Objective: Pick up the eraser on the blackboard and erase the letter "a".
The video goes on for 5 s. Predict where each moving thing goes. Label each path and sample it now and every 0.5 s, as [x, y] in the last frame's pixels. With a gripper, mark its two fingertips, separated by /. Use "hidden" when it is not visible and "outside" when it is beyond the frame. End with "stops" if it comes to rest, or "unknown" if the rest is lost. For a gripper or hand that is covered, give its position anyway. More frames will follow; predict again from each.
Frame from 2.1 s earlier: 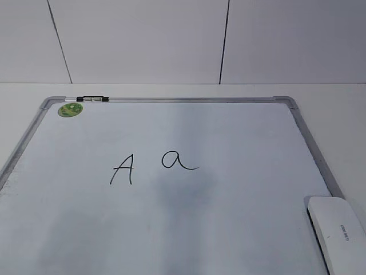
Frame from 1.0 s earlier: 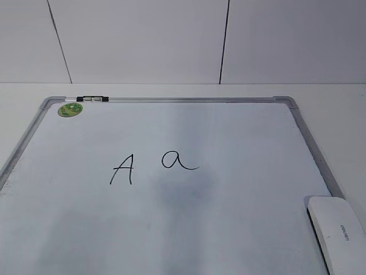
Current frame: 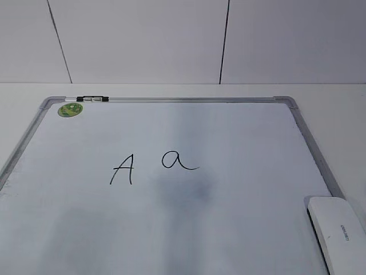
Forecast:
robot's left gripper: outside outside outside outside outside outside outside outside outside/[22, 149] outside/[28, 148] outside/[29, 146]
robot's right gripper: outside outside outside outside outside outside outside outside outside [359, 228]/outside [356, 231]/outside

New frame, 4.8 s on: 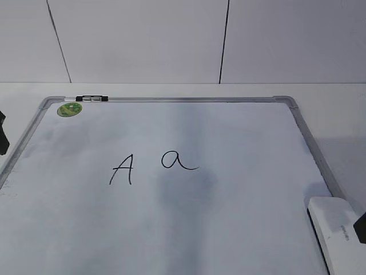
robot's left gripper: outside/[29, 147] [0, 150]/[32, 149] [6, 165]/[36, 165] [10, 176]/[40, 175] [11, 181]/[41, 181] [15, 184]/[39, 183] [21, 184]/[31, 184] stops
robot's right gripper: [365, 239]/outside [353, 231]/outside [348, 229]/outside [347, 226]/outside [347, 225]/outside [347, 225]/outside [346, 225]/outside [345, 228]/outside [346, 237]/outside [334, 224]/outside [347, 218]/outside

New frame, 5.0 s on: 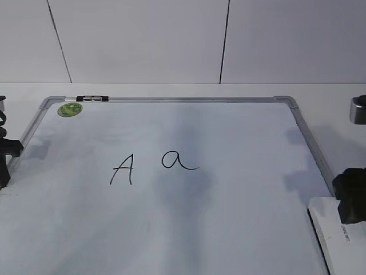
robot's right gripper: [347, 219]/outside [338, 236]/outside [340, 228]/outside [323, 233]/outside [325, 239]/outside [321, 231]/outside [321, 230]/outside [321, 242]/outside [317, 239]/[359, 236] stops

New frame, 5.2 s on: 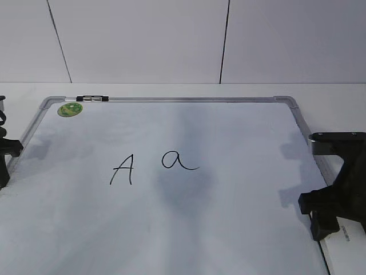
white whiteboard eraser: [341, 239] [343, 241] [344, 243] [345, 245] [339, 233] [301, 193] [226, 161] [205, 154] [208, 158] [206, 162] [197, 167]
robot's left gripper: [21, 184]/[28, 184] [22, 184]/[28, 184] [22, 185]/[28, 184] [21, 186]/[27, 186] [21, 186]/[27, 186] [21, 186]/[27, 186] [21, 186]/[27, 186] [20, 187]/[26, 187] [19, 189]/[23, 189] stops
robot's right gripper: [319, 239]/[356, 236] [320, 239]/[355, 236] [321, 241]/[357, 237] [325, 245]/[361, 241] [319, 223]/[354, 219] [278, 191]/[309, 181] [205, 157]/[231, 147] [185, 154]/[209, 143] [189, 163]/[212, 150] [187, 163]/[210, 151] [176, 171]/[198, 157]

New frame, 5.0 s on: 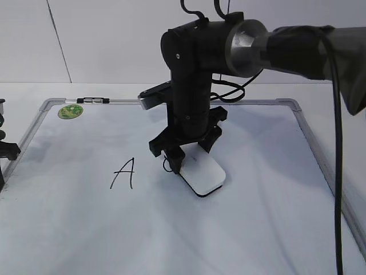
white whiteboard eraser: [196, 167] [180, 178] [171, 180] [178, 163] [216, 152] [267, 149] [314, 147] [313, 148] [312, 156] [315, 162] [317, 168]
robot's right gripper: [175, 172]/[197, 158] [156, 184]/[179, 168] [149, 185]/[173, 170] [156, 160]/[179, 143] [175, 132]/[199, 119] [237, 126]/[264, 118] [293, 143]/[322, 139] [293, 143]/[321, 139] [293, 153]/[322, 151] [295, 165]/[323, 163] [299, 165]/[328, 162]

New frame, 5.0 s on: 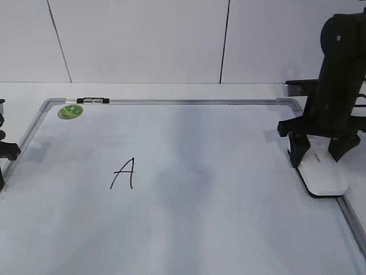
robot's left gripper: [19, 190]/[23, 190] [19, 190]/[23, 190] [19, 190]/[23, 190] [16, 189]/[25, 189] [6, 159]/[32, 158] outside/[26, 128] outside/[4, 99] outside outside outside outside
robot's right gripper: [300, 165]/[328, 162] [296, 166]/[328, 163] [295, 149]/[327, 147] [294, 146]/[327, 144] [295, 137]/[328, 135] [306, 105]/[340, 102] [326, 69]/[365, 67] outside outside outside outside

